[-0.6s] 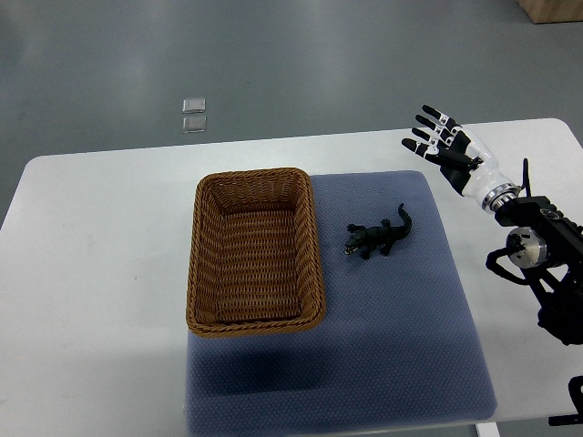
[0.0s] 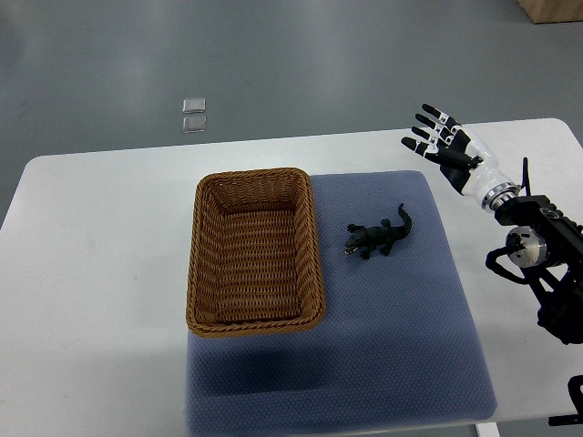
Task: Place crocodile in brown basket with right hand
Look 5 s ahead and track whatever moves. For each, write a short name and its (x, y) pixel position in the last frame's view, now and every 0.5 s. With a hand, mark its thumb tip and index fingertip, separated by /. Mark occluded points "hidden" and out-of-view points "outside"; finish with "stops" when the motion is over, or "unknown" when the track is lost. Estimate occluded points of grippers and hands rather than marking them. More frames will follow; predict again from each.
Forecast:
white and black five-fingered robot hand: (403, 140)/(413, 129) (403, 137)/(413, 124) (404, 133)/(413, 119) (398, 135)/(405, 119) (386, 139)/(396, 122) (385, 188)/(369, 136) (391, 213)/(357, 169) (397, 238)/(345, 202) (400, 249)/(340, 222) (401, 252)/(339, 231) (400, 253)/(338, 237)

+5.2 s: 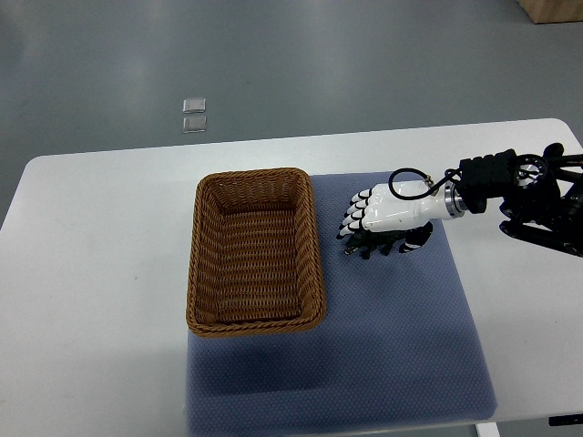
dark green toy crocodile: (379, 236) (379, 236) (379, 235) (378, 231) (372, 219) (366, 206) (303, 220) (255, 237) (266, 270) stops
white and black five-fingered robot hand: (400, 251)/(338, 238) (399, 248)/(340, 237) (399, 245)/(344, 237) (397, 239)/(350, 232) (392, 224)/(350, 214) (386, 209)/(349, 196) (329, 221)/(286, 210) (284, 231)/(235, 222) (288, 238)/(233, 224) (318, 151)/(303, 115) (353, 109)/(363, 76)

